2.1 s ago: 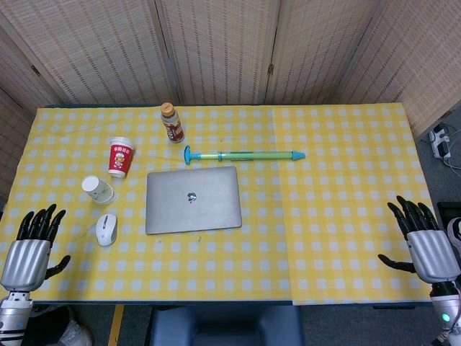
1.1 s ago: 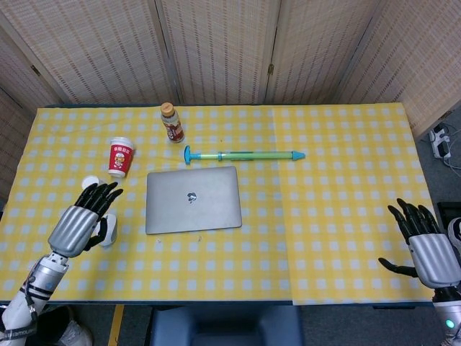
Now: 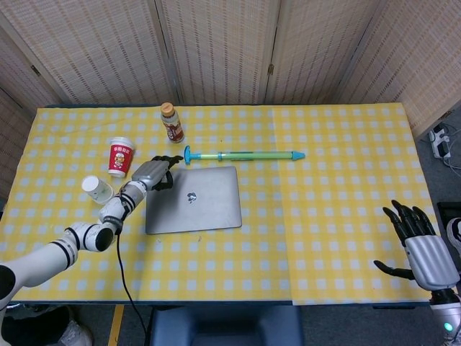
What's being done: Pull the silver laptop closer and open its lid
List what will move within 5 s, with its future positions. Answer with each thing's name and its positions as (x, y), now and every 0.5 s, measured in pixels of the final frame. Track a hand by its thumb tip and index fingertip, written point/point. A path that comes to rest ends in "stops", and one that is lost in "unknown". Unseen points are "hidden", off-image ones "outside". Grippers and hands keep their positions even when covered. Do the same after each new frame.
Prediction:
silver laptop: (193, 200) (193, 200) (194, 201) (194, 203) (195, 203) (198, 212) (201, 226) (204, 238) stops
left robot hand: (169, 173)/(183, 158) (181, 179)/(191, 163) (187, 182)/(198, 167) (188, 186)/(200, 170) (182, 179)/(192, 164) (184, 187)/(195, 171) (186, 197)/(199, 181) (186, 208)/(201, 192) (189, 203)/(207, 186) (201, 207)/(217, 191) (208, 212)/(224, 196)
right robot hand: (374, 261)/(383, 208) (376, 260)/(387, 206) (379, 260)/(390, 206) (381, 261)/(393, 207) (383, 262)/(396, 208) (384, 262)/(397, 209) (385, 263)/(398, 210) (386, 265)/(401, 212) (385, 265)/(399, 211) (387, 265)/(401, 211) (389, 265)/(404, 212)

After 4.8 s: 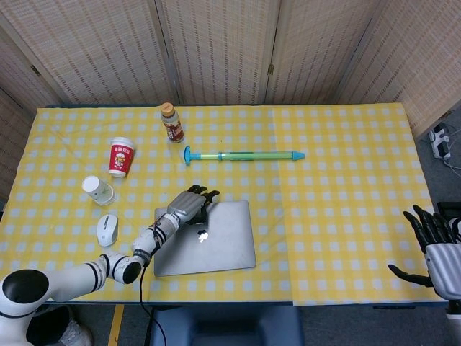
silver laptop: (204, 238) (206, 244) (206, 244) (206, 244) (206, 244) (206, 244) (206, 244) (206, 244) (207, 241) (208, 237) (207, 227)
left robot hand: (205, 209)/(219, 192) (212, 217)/(230, 200) (194, 212)/(207, 180) (162, 237)/(175, 197) (171, 266)/(193, 235) (186, 285)/(214, 258) (197, 282)/(224, 257) (200, 281)/(227, 255) (203, 278)/(227, 255) (203, 271)/(226, 250) (197, 255)/(220, 229)
right robot hand: (388, 265)/(403, 212) (389, 265)/(405, 211) (385, 260)/(399, 207) (375, 257)/(386, 202) (367, 262)/(374, 207) (364, 265)/(368, 211) (367, 266)/(373, 211) (370, 266)/(378, 212) (372, 267)/(380, 213) (371, 268)/(378, 214) (361, 275)/(363, 220)

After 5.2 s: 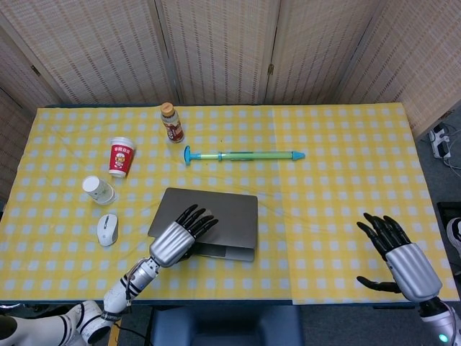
silver laptop: (206, 223) (206, 220) (207, 218) (207, 218) (207, 217) (207, 214) (207, 207) (207, 202) (208, 198) stops
left robot hand: (194, 248)/(218, 221) (193, 241)/(217, 209) (195, 239)/(218, 206) (197, 237)/(220, 205) (195, 235)/(219, 201) (194, 213)/(214, 177) (191, 184)/(209, 149) (190, 169)/(207, 133) (190, 157)/(205, 122) (191, 150)/(203, 116) (176, 156)/(184, 120)
right robot hand: (357, 278)/(357, 223) (315, 288)/(292, 259) (274, 285)/(251, 267) (264, 274)/(242, 255) (256, 274)/(234, 257) (256, 275)/(235, 257) (253, 274)/(232, 256) (251, 272)/(230, 255) (251, 271)/(230, 254) (250, 272)/(229, 254) (266, 264)/(245, 244)

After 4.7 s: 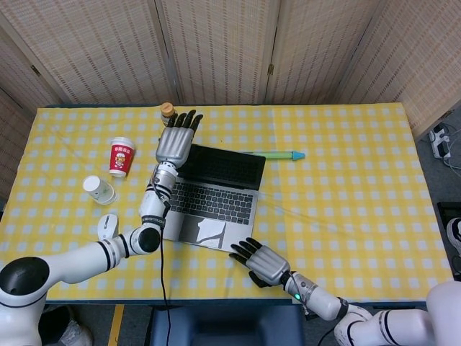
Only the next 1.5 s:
left robot hand: (192, 149)/(202, 115) (166, 161)/(172, 123) (135, 175)/(134, 135) (88, 195)/(81, 155)
right robot hand: (250, 272)/(229, 254) (276, 259)/(256, 237) (309, 246)/(291, 220) (358, 236)/(345, 204)

